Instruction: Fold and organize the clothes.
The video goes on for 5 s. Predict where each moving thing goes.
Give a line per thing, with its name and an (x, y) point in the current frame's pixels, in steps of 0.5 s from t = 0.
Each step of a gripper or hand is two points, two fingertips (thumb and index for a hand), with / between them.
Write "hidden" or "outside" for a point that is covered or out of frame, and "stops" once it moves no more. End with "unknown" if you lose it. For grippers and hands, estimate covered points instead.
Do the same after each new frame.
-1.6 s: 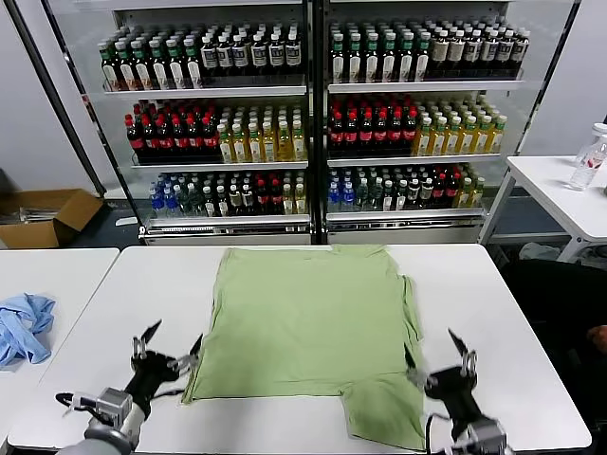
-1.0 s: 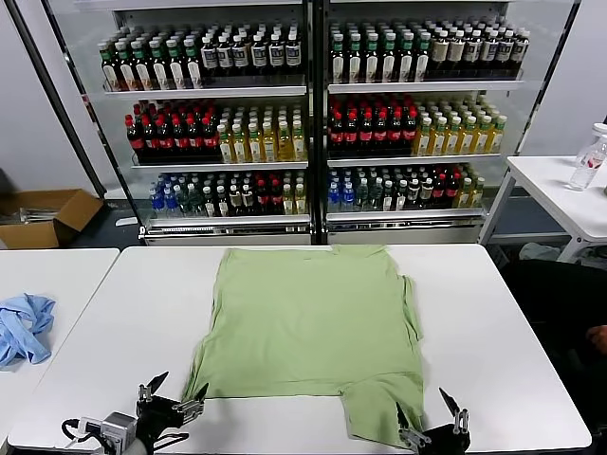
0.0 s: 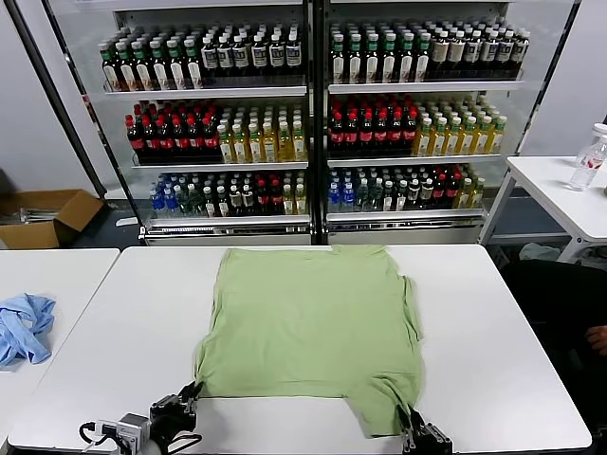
light green shirt: (312, 331) (312, 328) (312, 325) (312, 322) (312, 317) (312, 316) (312, 316) (313, 315) (313, 327) (314, 348) (314, 361)
robot's left gripper: (199, 383)/(204, 384) (199, 377)/(201, 378) (184, 394)/(186, 395) (204, 340)/(206, 340) (216, 313)/(219, 313) (199, 310)/(218, 313) (190, 339)/(224, 344) (204, 349)/(219, 351) (207, 361)/(209, 362) (197, 392)/(201, 394) (183, 360)/(210, 370)
robot's right gripper: (407, 413)/(402, 414) (414, 399)/(411, 400) (420, 393)/(417, 394) (419, 338)/(416, 339) (397, 328)/(394, 329) (411, 333)/(389, 339) (424, 350)/(391, 356) (413, 356)/(402, 357) (417, 370)/(414, 370) (425, 394)/(418, 395) (448, 350)/(415, 356)

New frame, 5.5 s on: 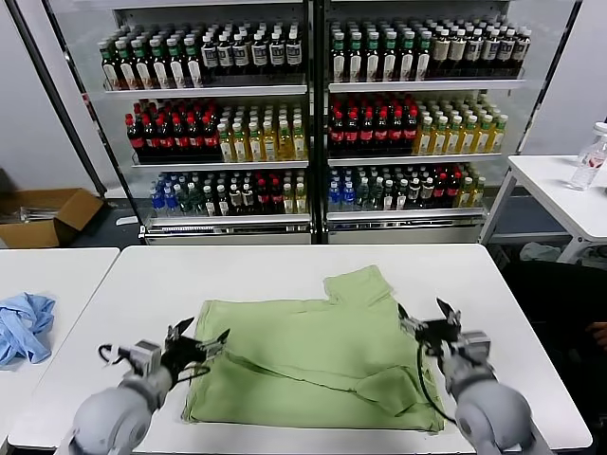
light green shirt: (314, 361) (314, 361) (314, 361) (314, 361) (314, 362) (315, 363) (313, 373) (312, 380) stops
robot's left gripper: (197, 315)/(231, 325) (193, 295)/(225, 301) (189, 295)/(219, 300) (200, 300)/(219, 304) (213, 302)/(215, 303) (207, 306)/(209, 306) (204, 322)/(205, 322) (201, 334)/(203, 335) (188, 333)/(204, 339) (183, 352)/(220, 352) (200, 364)/(219, 360)
robot's right gripper: (430, 293)/(393, 296) (407, 268)/(375, 270) (391, 272)/(361, 272) (379, 273)/(362, 274) (374, 267)/(372, 267) (389, 281)/(387, 281) (414, 316)/(412, 316) (420, 342)/(418, 342) (447, 337)/(424, 340) (462, 339)/(418, 345) (461, 340)/(417, 347)

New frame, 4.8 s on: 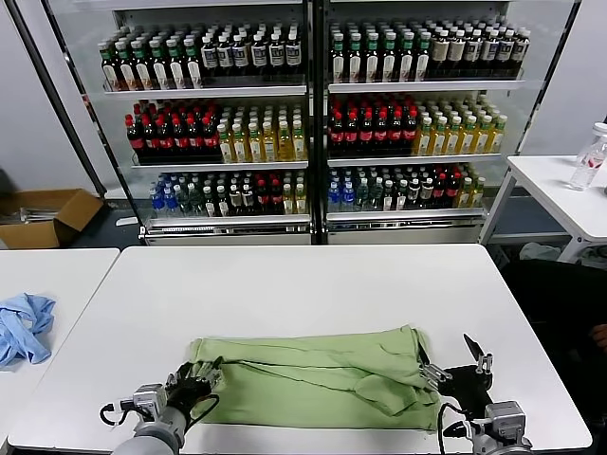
light green shirt: (312, 382) (304, 380) (271, 375) (238, 369) (269, 368) (277, 369) (283, 370) (282, 370) (282, 370) (236, 361) (195, 349)
robot's left gripper: (193, 362)/(221, 358) (205, 360)/(211, 359) (152, 341)/(154, 341) (168, 324)/(170, 324) (272, 332)/(274, 332) (315, 329)/(323, 328) (247, 332)/(276, 332) (208, 346)/(244, 345) (225, 355)/(242, 354) (212, 335)/(215, 335) (141, 296)/(144, 296)

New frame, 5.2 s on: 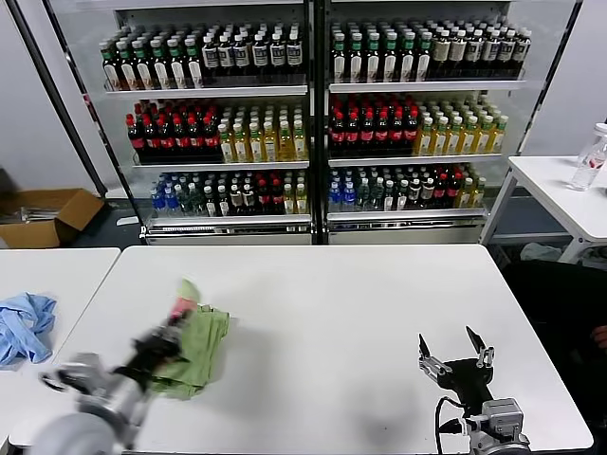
light green shirt: (188, 346) (255, 345) (290, 349) (299, 352) (300, 353) (300, 353) (302, 352) (324, 347) (348, 341) stops
human hand: (592, 333)/(597, 343) (592, 332)/(597, 342) (592, 332)/(597, 342) (593, 335)/(597, 344) (595, 336)/(599, 345) (577, 304)/(590, 322) (581, 303)/(591, 321) (583, 304)/(598, 322) (585, 305)/(597, 324) (583, 303)/(593, 324) (580, 303)/(594, 324)
robot's left gripper: (186, 308)/(188, 308) (304, 323)/(306, 323) (325, 301)/(331, 300) (276, 279)/(304, 277) (208, 277)/(249, 281) (202, 282)/(243, 288) (205, 282)/(245, 288) (213, 285)/(252, 292) (216, 267)/(257, 281) (217, 247)/(258, 263) (216, 249)/(255, 261)
robot's right gripper: (466, 331)/(420, 337) (467, 331)/(422, 337) (469, 330)/(423, 337) (454, 328)/(411, 333) (390, 336)/(353, 340) (363, 344)/(334, 348) (347, 347)/(338, 348) (375, 325)/(372, 326) (413, 316)/(399, 319) (470, 275)/(431, 281) (484, 267)/(443, 274)

